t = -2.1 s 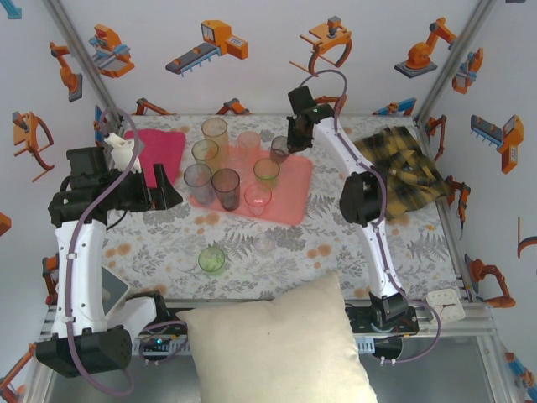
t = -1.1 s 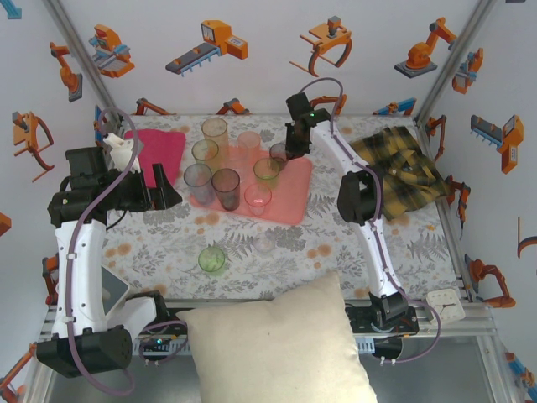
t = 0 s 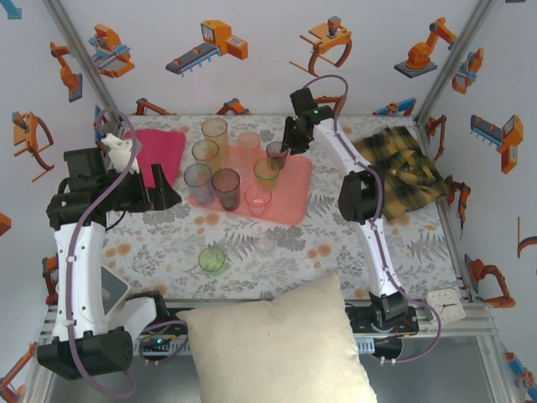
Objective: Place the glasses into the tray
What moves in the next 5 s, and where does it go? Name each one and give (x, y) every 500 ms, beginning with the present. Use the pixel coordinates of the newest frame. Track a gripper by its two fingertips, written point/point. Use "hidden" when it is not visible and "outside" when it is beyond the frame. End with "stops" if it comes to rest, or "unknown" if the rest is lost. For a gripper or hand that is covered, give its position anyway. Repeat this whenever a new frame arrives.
small clear glass: (264, 243) (264, 243) (264, 243) (264, 243) (264, 243) (266, 242) (273, 236) (281, 229) (286, 223) (289, 218) (292, 213)
robot's left gripper: (144, 187)/(173, 185) (143, 187)/(172, 185) (145, 188)/(174, 187) (145, 190)/(174, 188) (147, 190)/(175, 188) (162, 191)/(185, 191) stops
robot's right gripper: (287, 141)/(296, 143) (297, 132)/(306, 134) (290, 189)/(302, 186) (273, 218)/(284, 215) (267, 223)/(277, 221) (268, 228)/(276, 226) (274, 229)/(275, 229) (284, 223)/(284, 223) (309, 198)/(309, 198) (305, 193)/(306, 193) (304, 195)/(305, 195)

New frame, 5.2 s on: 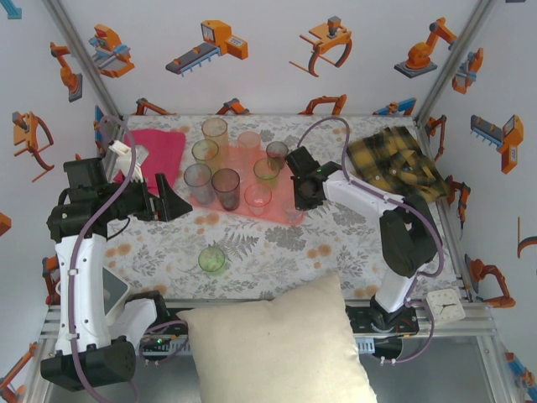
small green glass: (211, 260) (211, 260) (211, 260) (211, 260) (211, 260) (211, 260) (211, 260) (213, 259) (214, 259) (232, 236) (293, 185)
robot's left gripper: (161, 192)/(184, 193) (161, 192)/(184, 193) (158, 192)/(183, 194) (156, 192)/(182, 193) (153, 193)/(180, 194) stops
robot's right gripper: (304, 197)/(306, 197) (301, 198)/(309, 198) (305, 190)/(316, 190) (283, 188)/(295, 187) (229, 222)/(241, 217) (219, 235)/(230, 230) (216, 239)/(226, 235) (222, 239)/(224, 238) (224, 238)/(224, 237) (245, 213)/(246, 213) (311, 169)/(311, 169)

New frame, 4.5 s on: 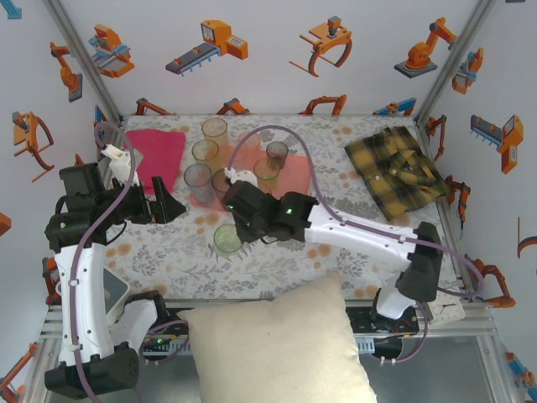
small green glass: (228, 239) (289, 188) (294, 183) (295, 181) stops
robot's left gripper: (150, 194)/(177, 195) (149, 194)/(177, 195) (150, 194)/(177, 195) (150, 194)/(177, 195) (150, 194)/(177, 195) (148, 194)/(176, 195) (146, 195)/(174, 195) (135, 192)/(165, 189) (129, 188)/(160, 183) (128, 187)/(152, 175) (145, 186)/(157, 172)
robot's right gripper: (240, 217)/(241, 217) (308, 170)/(308, 170) (316, 156)/(316, 156) (312, 161)/(312, 161) (311, 166)/(311, 166) (307, 166)/(312, 166) (305, 165)/(314, 165) (314, 157)/(325, 158) (334, 163)/(346, 164) (342, 186)/(353, 188) (348, 195)/(359, 199)

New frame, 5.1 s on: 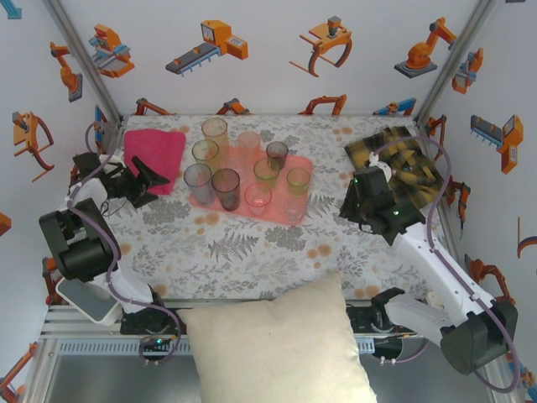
small clear glass: (293, 210) (293, 210) (293, 210) (293, 210) (296, 209) (301, 208) (310, 204) (315, 201) stops
small green glass: (298, 181) (298, 181) (298, 181) (298, 181) (299, 180) (303, 178) (309, 175) stops
pink tray: (251, 183) (251, 183) (251, 183) (251, 183) (252, 184) (256, 184) (262, 183) stops
tall yellow glass: (207, 158) (207, 158) (207, 158) (207, 158) (209, 158) (212, 160) (217, 162) stops
tall blue glass: (200, 183) (200, 183) (200, 183) (200, 183) (201, 184) (206, 185) (214, 187) (219, 189) stops
tall smoky grey glass: (227, 188) (227, 188) (227, 188) (227, 188) (228, 189) (233, 189) (242, 190) (248, 191) stops
wide green glass: (267, 173) (267, 173) (267, 173) (267, 173) (268, 173) (271, 172) (278, 171) stops
wide pink glass: (258, 199) (258, 199) (258, 199) (258, 199) (259, 199) (265, 198) (274, 197) (279, 196) stops
clear tumbler: (237, 162) (237, 162) (237, 162) (237, 162) (238, 162) (241, 162) (247, 162) stops
robot's left gripper: (150, 187)/(160, 174) (168, 178)/(172, 173) (175, 179)/(175, 178) (181, 184)/(181, 184) (184, 184)/(184, 184) (193, 187)/(193, 187) (202, 188)/(202, 188) (204, 189)/(204, 189) (204, 189)/(204, 189) (201, 190)/(204, 188) (191, 192)/(197, 188)
robot's right gripper: (350, 197)/(361, 201) (354, 202)/(365, 206) (355, 207)/(365, 211) (356, 209)/(366, 213) (357, 211)/(368, 215) (358, 213)/(369, 217) (360, 214)/(370, 219) (360, 216)/(371, 221) (360, 217)/(371, 222) (360, 220)/(371, 224) (362, 211)/(374, 216)

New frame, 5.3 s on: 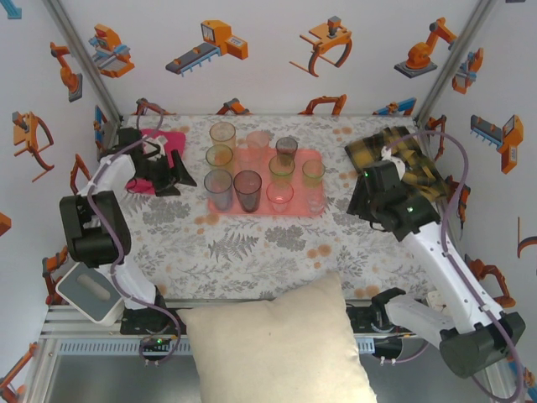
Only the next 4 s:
robot's left gripper: (176, 182)/(190, 175) (142, 164)/(171, 159) (130, 186)/(161, 181) (141, 199)/(170, 195) (144, 194)/(171, 191) (147, 199)/(174, 195) (149, 190)/(176, 186) stops
robot's right gripper: (361, 194)/(377, 199) (356, 186)/(388, 195) (371, 180)/(405, 185) (381, 193)/(412, 202) (379, 202)/(409, 210) (382, 202)/(412, 212) (375, 200)/(403, 208) (369, 186)/(397, 191) (369, 186)/(397, 192)

